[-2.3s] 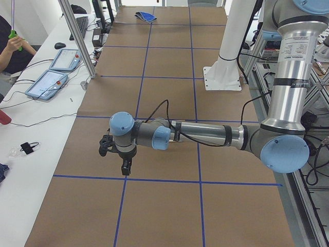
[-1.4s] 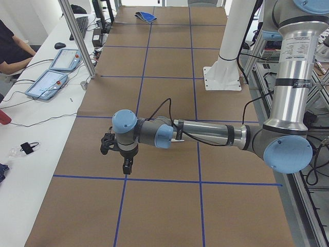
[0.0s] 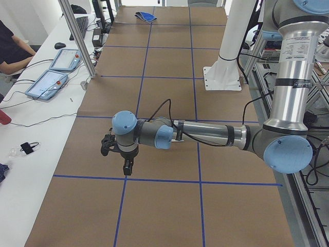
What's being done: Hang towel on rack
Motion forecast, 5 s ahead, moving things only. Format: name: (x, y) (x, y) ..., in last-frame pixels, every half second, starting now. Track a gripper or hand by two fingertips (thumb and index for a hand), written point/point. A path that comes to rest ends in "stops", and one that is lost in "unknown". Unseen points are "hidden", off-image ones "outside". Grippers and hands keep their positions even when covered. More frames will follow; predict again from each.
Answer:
robot's left gripper: (130, 173)/(133, 155) (130, 173)/(133, 155) (130, 172)/(133, 155) (129, 172)/(133, 154) (127, 169)/(131, 152) (125, 167)/(130, 150) (123, 165)/(128, 149) (124, 165)/(130, 149) (125, 166)/(130, 150) (123, 166)/(129, 150) (122, 166)/(128, 150)
robot's right gripper: (159, 5)/(160, 1) (159, 5)/(160, 1) (159, 5)/(160, 1) (159, 6)/(160, 2) (157, 5)/(158, 1) (157, 6)/(157, 2) (150, 10)/(149, 5) (146, 11)/(145, 5) (142, 13)/(141, 7) (141, 18)/(140, 12) (142, 19)/(141, 11)

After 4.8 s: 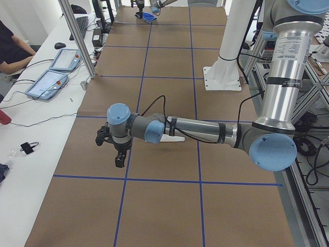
robot's left gripper: (122, 166)/(128, 150) (122, 166)/(128, 150) (122, 165)/(128, 149) (122, 165)/(128, 149) (122, 165)/(127, 149) (121, 164)/(127, 148) (118, 163)/(125, 148) stops
robot's right gripper: (141, 19)/(141, 12) (142, 17)/(141, 10) (139, 16)/(139, 8) (138, 17)/(138, 9) (140, 18)/(140, 10) (141, 17)/(141, 10) (141, 16)/(141, 11) (141, 12)/(141, 12) (141, 10)/(141, 10) (141, 14)/(141, 10) (142, 17)/(142, 10)

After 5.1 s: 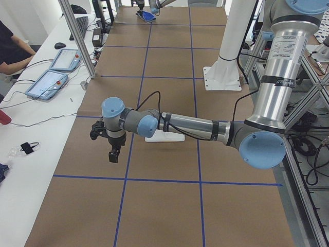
robot's right gripper: (142, 17)/(142, 10) (143, 17)/(143, 10) (143, 16)/(143, 13) (143, 14)/(143, 14) (142, 14)/(142, 14) (141, 16)/(142, 13) (142, 17)/(143, 12) (143, 18)/(144, 12) (143, 18)/(144, 14) (144, 17)/(144, 16) (142, 16)/(142, 16)

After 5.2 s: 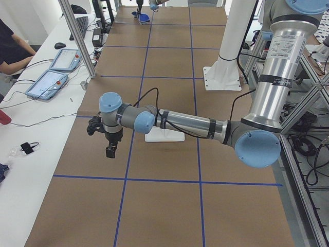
blue towel: (142, 17) (139, 17) (135, 17) (138, 22) (146, 32) (154, 42) (159, 48) (163, 52) (166, 56) (166, 56) (164, 58)
robot's left gripper: (113, 157)/(119, 142) (113, 156)/(119, 141) (115, 155)/(119, 140) (113, 151)/(116, 136) (116, 118)/(115, 104) (131, 86)/(127, 75) (146, 65)/(141, 55) (154, 54)/(149, 44) (154, 54)/(149, 44) (154, 52)/(152, 48) (153, 50)/(153, 50)
robot's right gripper: (140, 15)/(140, 15) (133, 11)/(133, 11) (131, 7)/(131, 7) (137, 15)/(137, 15) (144, 23)/(144, 23) (154, 35)/(153, 35) (162, 45)/(162, 45) (164, 48)/(164, 47) stops

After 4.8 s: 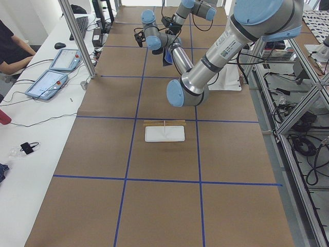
blue towel: (166, 56) (162, 61) (158, 67) (154, 72) (157, 89) (160, 105) (162, 114) (163, 116) (164, 119) stops
robot's left gripper: (153, 50)/(153, 50) (152, 50)/(152, 49) (145, 49)/(145, 48) (143, 54)/(143, 54) (148, 64)/(148, 64) (156, 86)/(156, 86) (158, 110)/(157, 109) (158, 130)/(158, 130) (158, 140)/(158, 139) (156, 156)/(155, 144) (151, 171)/(150, 154)
robot's right gripper: (165, 48)/(165, 48) (166, 48)/(166, 47) (167, 42)/(164, 37) (157, 33)/(154, 27) (147, 23)/(145, 18) (145, 17)/(144, 12) (144, 15)/(143, 10) (144, 15)/(143, 10) (144, 15)/(143, 10) (146, 16)/(146, 10) (147, 11)/(148, 5)

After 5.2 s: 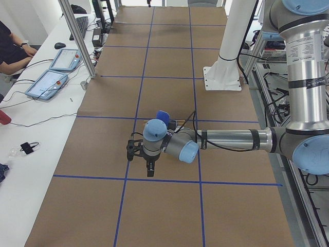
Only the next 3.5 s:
hand on the right: (31, 56)/(35, 56) (21, 60)/(25, 62) (19, 62)/(23, 65) (20, 62)/(24, 65) (21, 61)/(26, 63) (24, 59)/(28, 62) (29, 56)/(33, 57) (34, 52)/(38, 51)
robot's left gripper: (149, 173)/(149, 156) (142, 172)/(145, 155) (141, 173)/(144, 156) (140, 176)/(144, 158) (141, 180)/(144, 162) stops
robot's right gripper: (150, 8)/(151, 3) (158, 5)/(159, 1) (163, 5)/(164, 0) stops

